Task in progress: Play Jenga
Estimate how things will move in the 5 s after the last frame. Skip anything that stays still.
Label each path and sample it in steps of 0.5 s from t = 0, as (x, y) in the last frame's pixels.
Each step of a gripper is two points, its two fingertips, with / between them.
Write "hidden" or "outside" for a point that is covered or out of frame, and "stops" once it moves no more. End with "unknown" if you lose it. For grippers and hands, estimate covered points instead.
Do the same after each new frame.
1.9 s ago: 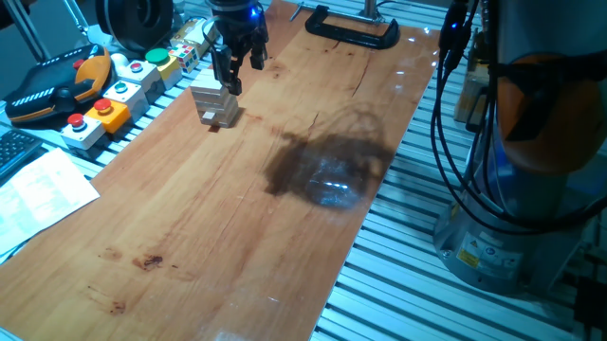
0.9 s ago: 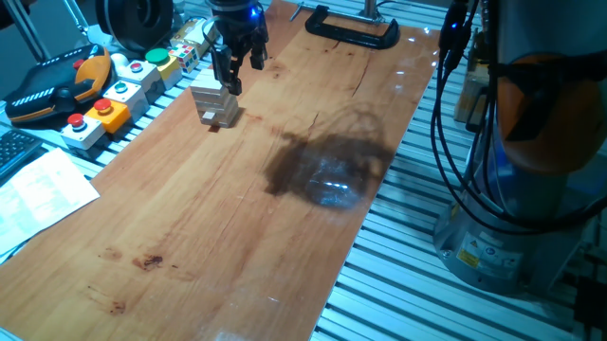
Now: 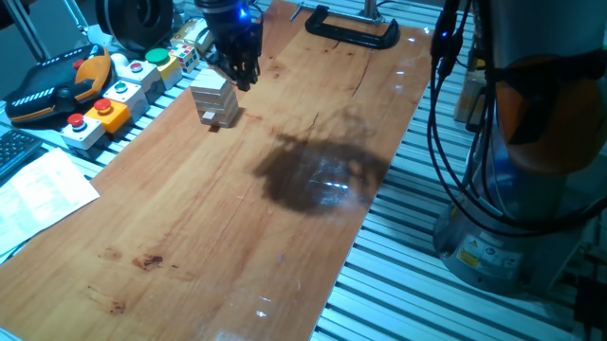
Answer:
black robot gripper: (246, 90)/(253, 82) (247, 89)/(253, 84) (247, 91)/(251, 87) (241, 96)/(246, 93) (234, 104)/(239, 102) (229, 112)/(233, 110) (226, 114)/(231, 113) (224, 116)/(229, 116) (222, 119)/(227, 119) stops

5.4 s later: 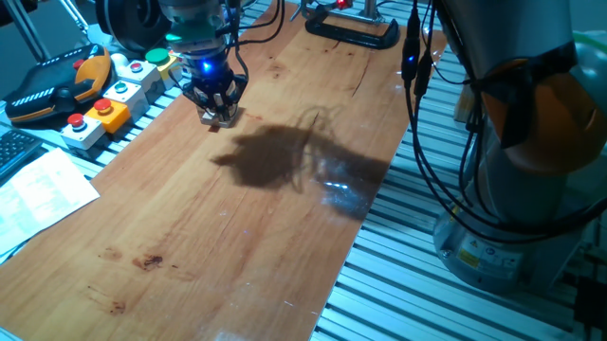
black robot gripper: (221, 121)/(226, 121) (221, 121)/(226, 121) (221, 121)/(226, 121) (219, 125)/(223, 125) (215, 130)/(220, 130) (213, 134)/(218, 134) (214, 133)/(219, 134) (217, 131)/(222, 131) (221, 128)/(225, 129) stops

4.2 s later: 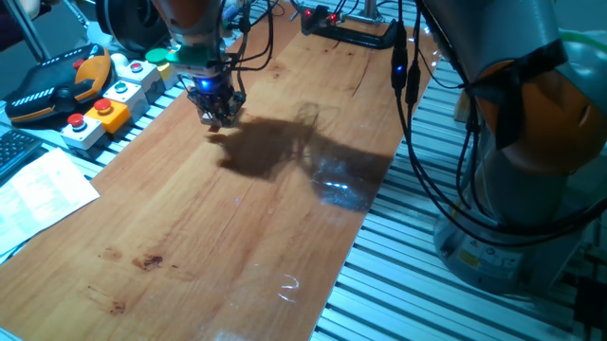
black robot gripper: (222, 127)/(227, 128) (220, 126)/(225, 127) (219, 126)/(224, 127) (216, 125)/(221, 126) (212, 124)/(219, 126) (200, 122)/(222, 127) (192, 120)/(226, 129) stops

